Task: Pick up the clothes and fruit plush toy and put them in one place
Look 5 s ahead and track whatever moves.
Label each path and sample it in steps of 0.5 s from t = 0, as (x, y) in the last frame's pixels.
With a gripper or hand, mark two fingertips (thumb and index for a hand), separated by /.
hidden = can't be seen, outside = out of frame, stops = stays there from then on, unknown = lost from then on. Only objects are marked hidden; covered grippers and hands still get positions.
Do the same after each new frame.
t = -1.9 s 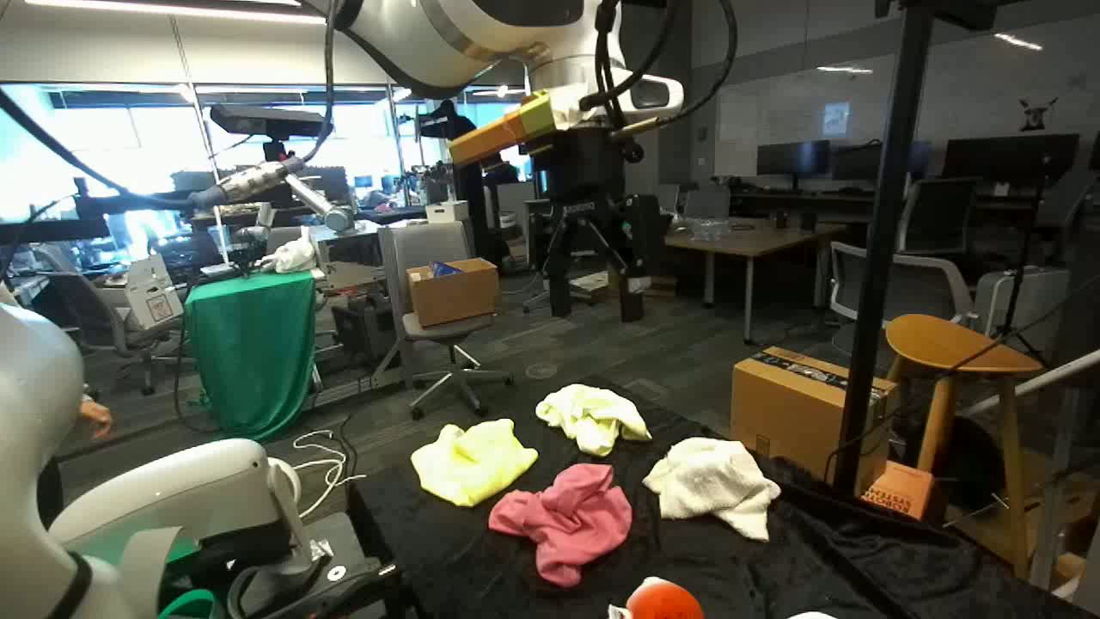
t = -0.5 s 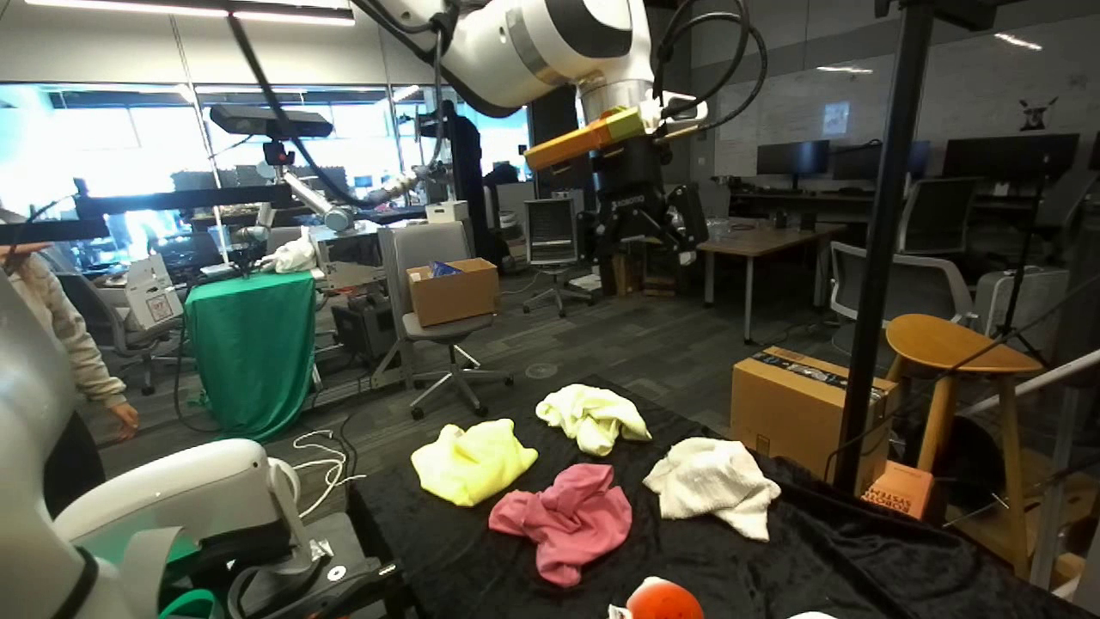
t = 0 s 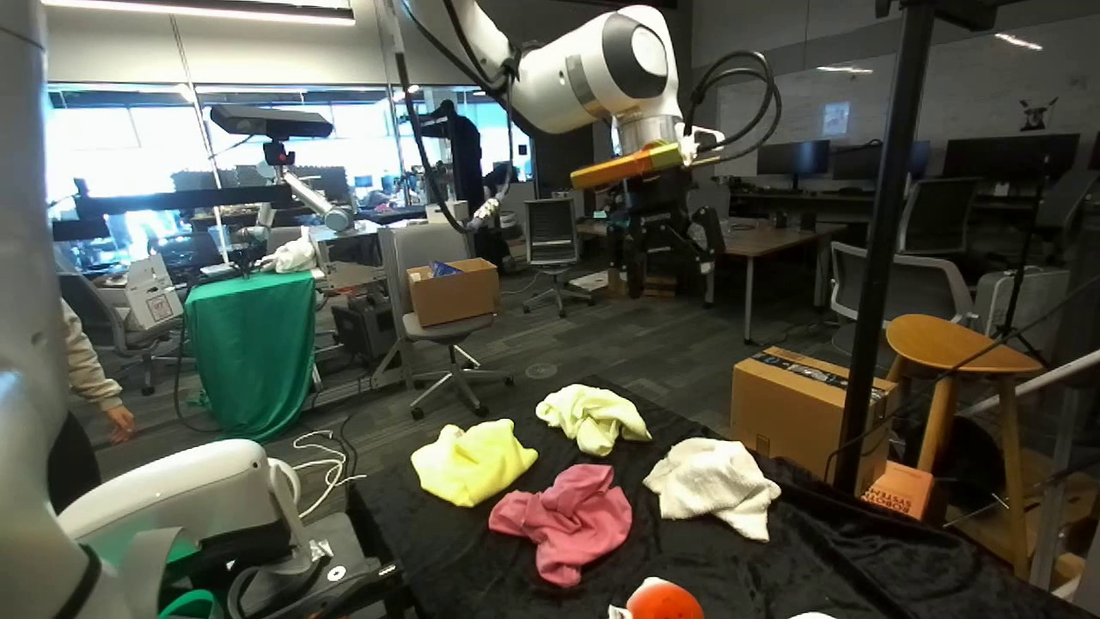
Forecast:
white towel: (712, 483) (712, 483) (712, 483) (712, 483) (712, 483) (712, 483) (711, 484) (712, 481) (742, 474) (780, 493) (813, 540)
gripper: (704, 293)/(642, 298) (728, 356)/(667, 354) (732, 411)/(678, 400) (731, 458)/(688, 441) (742, 469)/(705, 450) (751, 484)/(714, 464) (733, 488)/(712, 477) (715, 468)/(709, 466) (749, 439)/(742, 437) (799, 445)/(791, 441) (840, 506)/(835, 500)

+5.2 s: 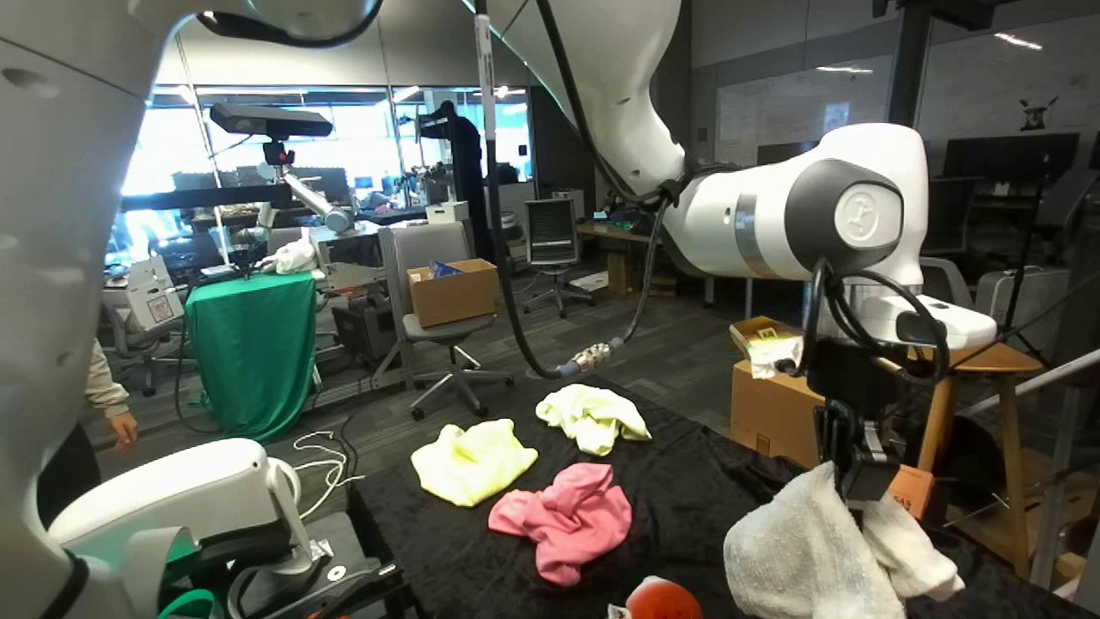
white towel: (827, 559) (820, 609) (824, 612) stops
human hand: (120, 440)/(122, 451) (120, 439)/(122, 449) (120, 435)/(123, 445) (119, 431)/(124, 441) (124, 427)/(128, 438) stops
gripper: (851, 530)/(846, 523) (852, 569)/(843, 547) (841, 544)/(818, 502) (745, 412)/(716, 399) (682, 382)/(647, 376) (650, 396)/(610, 392) (622, 381)/(580, 379) (587, 383)/(546, 378) (587, 405)/(547, 403) (597, 404)/(558, 407) (594, 411)/(575, 413)

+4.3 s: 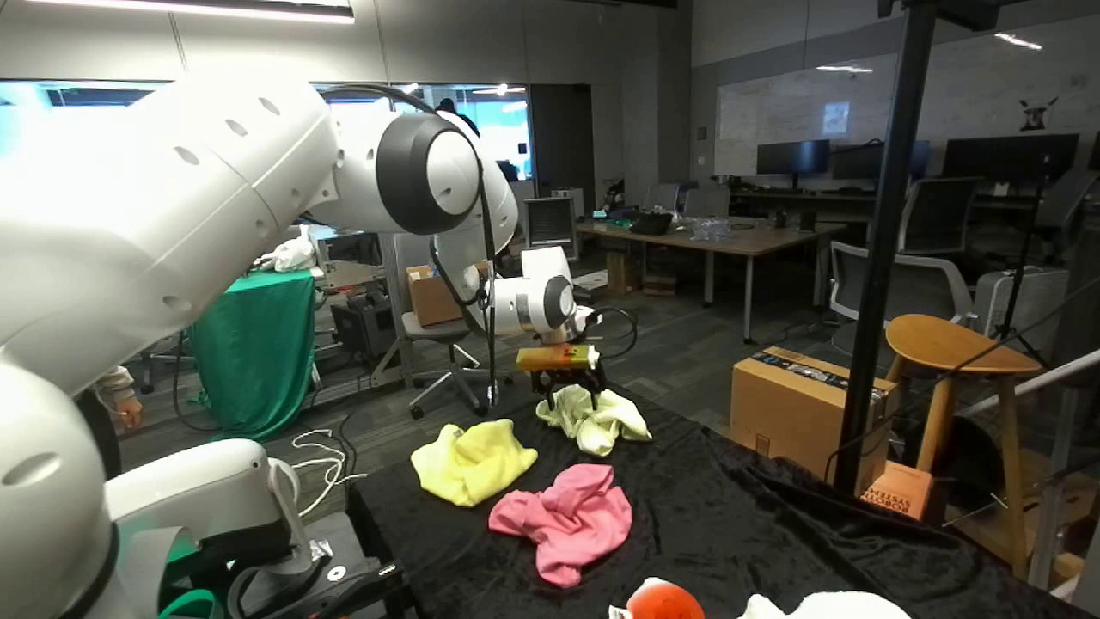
pale green cloth: (593, 416) (595, 416) (597, 416) (609, 418) (641, 423) (673, 428) (709, 472) (757, 523) (819, 561) (860, 585) (803, 607)
human hand: (124, 420)/(129, 430) (124, 421)/(130, 432) (125, 423)/(130, 434) (126, 426)/(131, 436) (126, 429)/(131, 440) (126, 433)/(131, 443) (128, 433)/(134, 444) (129, 432)/(136, 443) (124, 436)/(130, 447) (116, 444)/(121, 455) (110, 449)/(115, 459)
gripper: (594, 406)/(554, 407) (596, 409)/(570, 411) (589, 413)/(585, 413) (603, 391)/(600, 391) (652, 365)/(650, 366) (691, 397)/(689, 397) (705, 451)/(703, 450) (744, 500)/(744, 497) (809, 541)/(811, 538) (889, 551)/(892, 549) (905, 572)/(931, 559)

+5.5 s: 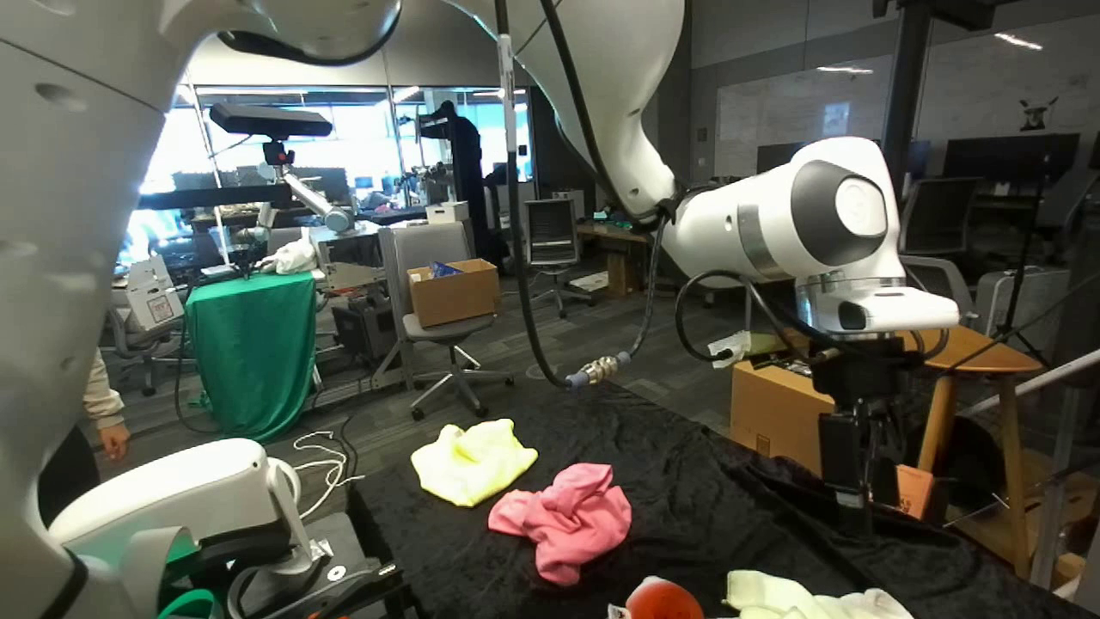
red fruit plush toy with green leaves: (663, 609) (663, 609) (663, 609) (663, 609) (663, 609) (663, 609) (666, 609) (674, 612) (676, 613) (680, 609) (706, 587)
gripper: (865, 534)/(889, 507) (770, 515)/(771, 484) (689, 548)/(685, 509) (658, 600)/(647, 551) outside/(644, 592) outside/(660, 612) outside/(666, 617) outside outside outside (717, 603)/(714, 593)

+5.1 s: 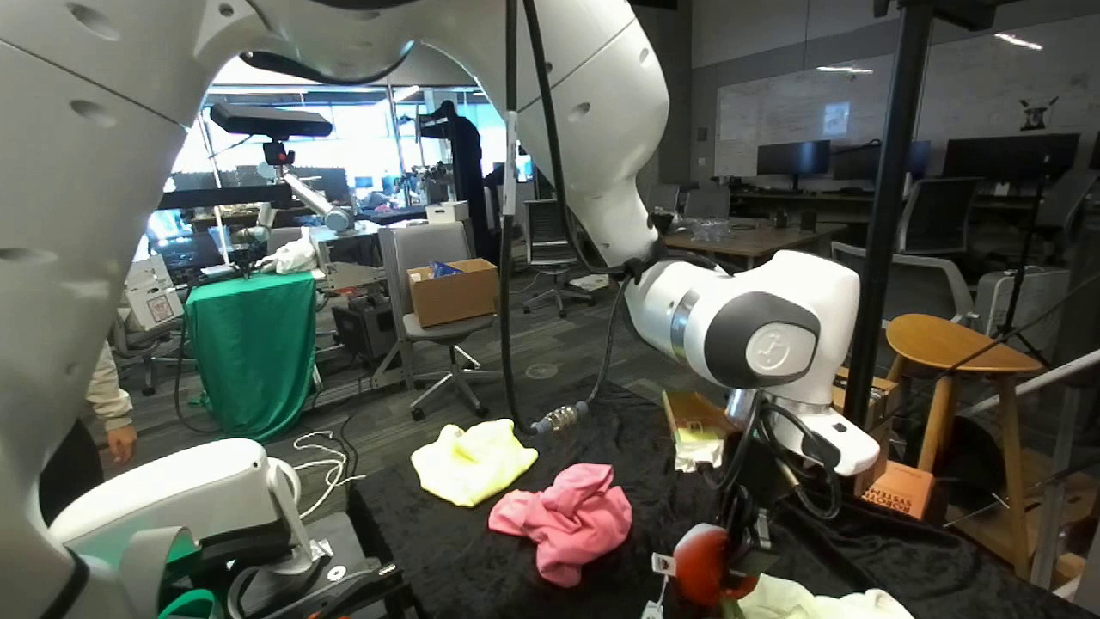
red fruit plush toy with green leaves: (717, 579) (751, 543) (769, 511) (803, 503) (854, 495) (851, 528) (809, 581) (792, 600) (791, 602) (779, 603) (768, 598)
gripper: (727, 588)/(724, 578) (762, 528)/(759, 519) (783, 483)/(780, 476) (815, 475)/(813, 467) (850, 464)/(849, 456) (843, 499)/(842, 491) (802, 594)/(803, 586) outside/(803, 615) outside/(805, 608) outside/(805, 592) (777, 593)/(783, 551)

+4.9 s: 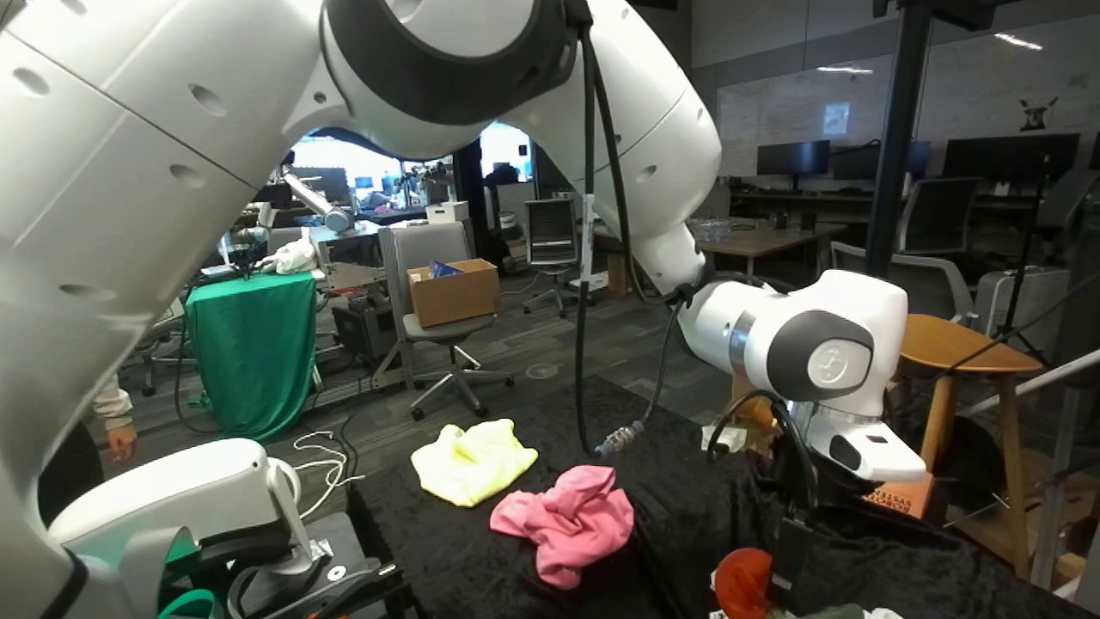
gripper: (778, 603)/(785, 560) (773, 543)/(772, 504) (730, 497)/(709, 465) (679, 475)/(645, 452) (662, 505)/(625, 480) (622, 494)/(593, 464) (602, 491)/(577, 460) (586, 498)/(564, 465) (577, 506)/(555, 473) (572, 512)/(551, 482) (567, 508)/(560, 498)

